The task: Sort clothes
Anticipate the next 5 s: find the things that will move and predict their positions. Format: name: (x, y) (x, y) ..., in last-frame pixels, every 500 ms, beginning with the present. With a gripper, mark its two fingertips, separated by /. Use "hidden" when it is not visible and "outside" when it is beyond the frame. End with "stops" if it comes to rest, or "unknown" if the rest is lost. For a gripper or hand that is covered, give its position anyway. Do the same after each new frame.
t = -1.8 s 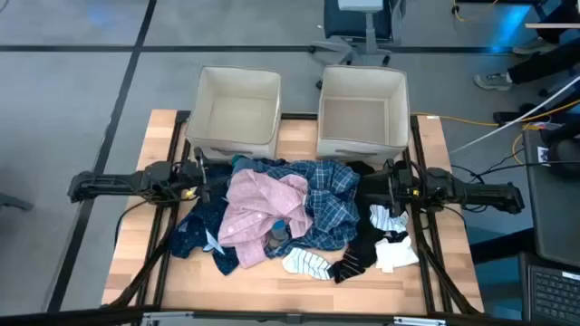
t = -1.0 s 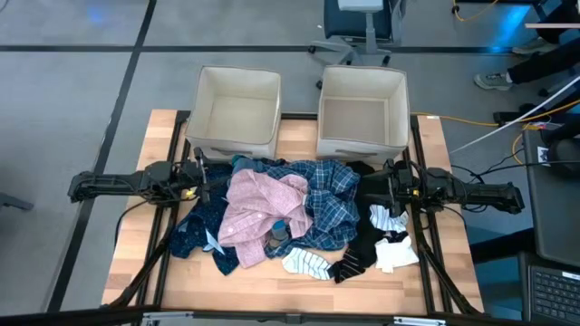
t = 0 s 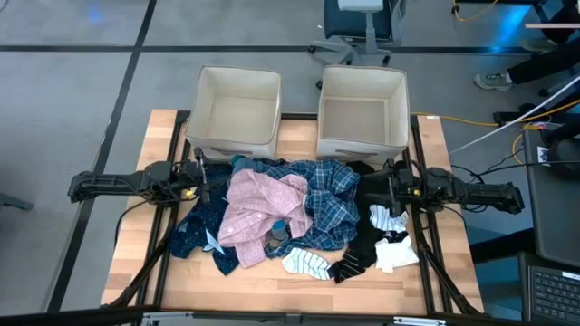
blue plaid shirt: (317, 201) (317, 201) (317, 201) (317, 201) (317, 201) (317, 201) (316, 201) (314, 198) (312, 190) (311, 181) (325, 141)
gray sock with teal toe: (278, 235) (278, 235) (278, 235) (278, 235) (278, 235) (278, 235) (278, 235) (281, 232) (283, 231) (285, 230) (292, 231)
robot's left gripper: (228, 163)/(231, 176) (228, 163)/(230, 174) (225, 157)/(227, 169) (221, 153)/(222, 165) stops
robot's right gripper: (365, 195)/(363, 178) (368, 187)/(366, 171) (370, 178)/(370, 162) (355, 181)/(355, 164) (335, 202)/(332, 185) (327, 213)/(326, 196) (324, 208)/(324, 193) (324, 199)/(324, 197) (325, 181)/(325, 179) (320, 143)/(321, 140) (330, 82)/(331, 79)

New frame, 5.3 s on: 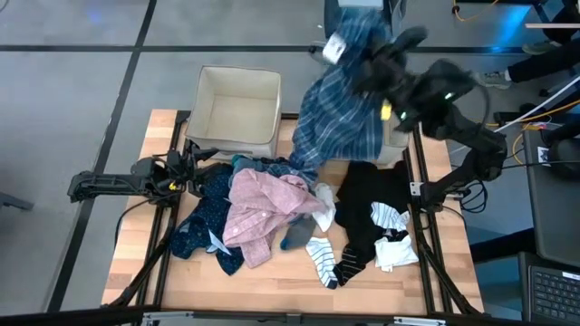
blue plaid shirt: (340, 105) (343, 106) (342, 125) (340, 135) (340, 135) (341, 134) (342, 132) (341, 131) (337, 129) (333, 127) (343, 114)
robot's right gripper: (362, 25)/(365, 23) (377, 15)/(379, 12) (365, 68)/(366, 66) (356, 106)/(358, 104) (356, 106)/(365, 96) (331, 135)/(336, 117) (312, 160)/(307, 146) (315, 149)/(311, 140) (310, 140)/(310, 139) (327, 106)/(328, 106) (385, 47)/(385, 47)

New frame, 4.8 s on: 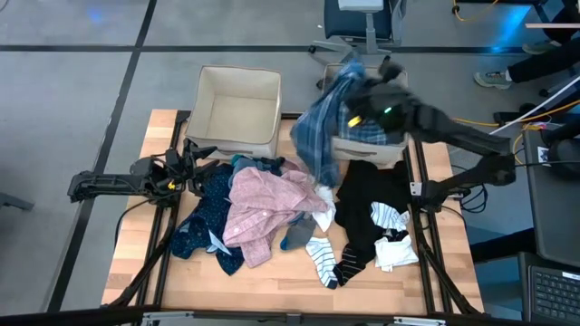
blue plaid shirt: (339, 120) (350, 107) (355, 102) (349, 111) (343, 120) (343, 121) (344, 119) (346, 117) (349, 114) (352, 110) (356, 109)
robot's right gripper: (361, 72)/(361, 72) (402, 16)/(402, 16) (377, 52)/(377, 51) (365, 96)/(366, 96) (363, 91)/(373, 81) (332, 133)/(337, 115) (322, 160)/(316, 146) (324, 152)/(316, 141) (322, 142)/(321, 142) (321, 115)/(321, 114) (374, 80)/(374, 80)

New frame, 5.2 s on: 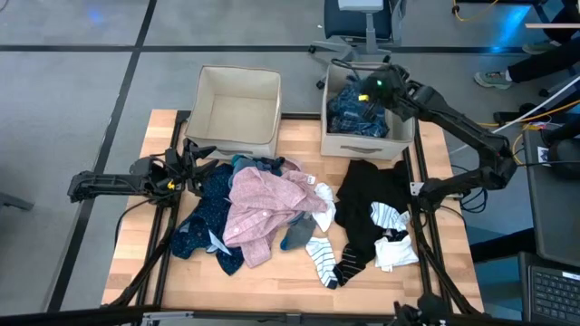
robot's right gripper: (372, 91)/(372, 91) (369, 103)/(370, 102) (369, 97)/(381, 86) (344, 123)/(353, 107) (339, 189)/(342, 172) (335, 203)/(337, 186) (303, 208)/(303, 191) (295, 207)/(294, 190) (336, 212)/(341, 195) (346, 228)/(355, 214) (312, 244)/(316, 227)

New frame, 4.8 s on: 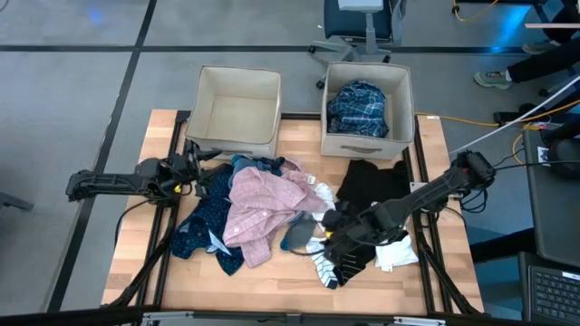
pink dotted shirt: (267, 207) (267, 207) (267, 206) (273, 202) (287, 198) (309, 195) (324, 195) (327, 197) stops
navy dotted shirt: (219, 223) (219, 223) (219, 223) (223, 223) (224, 224) (225, 224) (226, 224) (226, 224) (226, 224) (231, 227) (238, 230)
robot's left gripper: (222, 152)/(225, 165) (222, 152)/(225, 164) (223, 153)/(226, 165) (224, 154)/(227, 166) (224, 154)/(227, 166) (224, 154)/(227, 166) (224, 154)/(227, 166) (230, 153)/(234, 165) (220, 183)/(225, 193) (205, 210)/(210, 219) (244, 223)/(245, 234)
robot's right gripper: (320, 244)/(326, 228) (291, 220)/(293, 202) (279, 207)/(279, 192) (284, 188)/(284, 186) (334, 156)/(335, 154) (366, 150)/(367, 148) (361, 188)/(364, 185) (363, 195)/(373, 181) (317, 211)/(322, 191) (276, 223)/(278, 205) (258, 228)/(259, 210)

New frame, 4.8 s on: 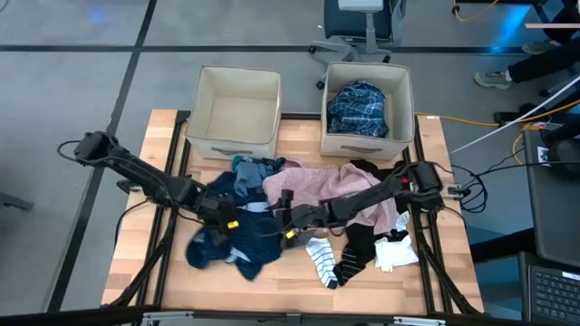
navy dotted shirt: (236, 229) (242, 231) (247, 232) (249, 226) (251, 220) (255, 213) (259, 206) (269, 197) (292, 159) (343, 109) (370, 100)
robot's left gripper: (228, 221)/(231, 231) (249, 221)/(250, 232) (249, 219)/(249, 232) (235, 180)/(238, 193) (238, 171)/(241, 183) stops
robot's right gripper: (264, 228)/(264, 210) (251, 223)/(253, 206) (257, 219)/(258, 213) (257, 210)/(257, 209) (256, 196)/(256, 195) (254, 186)/(255, 185) (259, 168)/(259, 166) (272, 144)/(272, 142) (321, 75)/(322, 74) outside (402, 5)/(404, 4)

